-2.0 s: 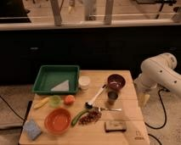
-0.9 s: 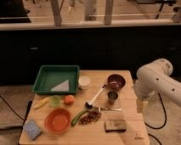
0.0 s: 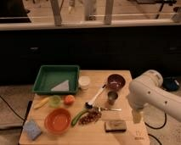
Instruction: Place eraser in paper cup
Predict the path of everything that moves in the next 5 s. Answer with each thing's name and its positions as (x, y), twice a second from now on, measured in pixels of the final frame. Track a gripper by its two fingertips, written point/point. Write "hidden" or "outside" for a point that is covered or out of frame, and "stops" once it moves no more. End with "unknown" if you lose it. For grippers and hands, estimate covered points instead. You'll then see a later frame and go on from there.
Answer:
board eraser: (115, 126) (115, 126) (115, 126) (115, 126) (115, 126) (115, 126) (115, 126) (116, 126) (117, 126) (119, 123) (119, 118)
robot's right gripper: (136, 123)/(128, 101) (133, 130)/(123, 108) (130, 133)/(120, 111) (128, 136)/(118, 114) (126, 137)/(117, 116) (124, 138)/(116, 117) (123, 139)/(114, 118) (120, 133)/(116, 122) (119, 126)/(119, 124) (120, 121)/(120, 120) (121, 116)/(120, 114)

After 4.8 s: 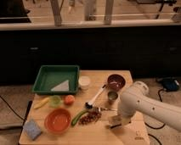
board eraser: (120, 120) (119, 116) (118, 112) (117, 108) (116, 104) (114, 101) (112, 97) (110, 95) (107, 92) (102, 90) (98, 88)
robot's right gripper: (121, 118)/(121, 117) (121, 114)/(120, 113) (119, 110)/(119, 109) (118, 107)/(118, 105) (117, 103)/(116, 101) (115, 99)/(115, 98) (114, 96)/(113, 95) (111, 93)/(111, 92) (108, 90)/(108, 89) (105, 88)/(104, 87) (99, 86)/(99, 85)

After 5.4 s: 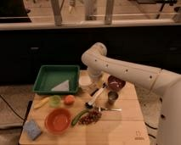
board eraser: (94, 88) (93, 87) (90, 85) (90, 85) (90, 84) (90, 84) (90, 83) (90, 83) (90, 83) (89, 82) (87, 81)
robot's right gripper: (96, 85)/(95, 84) (93, 85)/(92, 84) (91, 83)/(90, 82) (90, 82)/(89, 82) (91, 82)/(90, 82) (90, 82)/(89, 81) (90, 82)/(89, 81) (91, 81)/(90, 81) (91, 81)/(90, 80) (91, 80)/(90, 80) (88, 79)/(87, 78)

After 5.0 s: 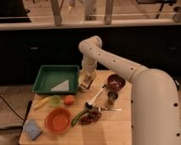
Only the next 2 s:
board eraser: (87, 81) (84, 80) (83, 80) (82, 80) (81, 80)
robot's right gripper: (88, 79)/(87, 78) (85, 78)/(84, 78) (86, 79)/(81, 77) (90, 80)/(75, 74) (91, 80)/(75, 74)

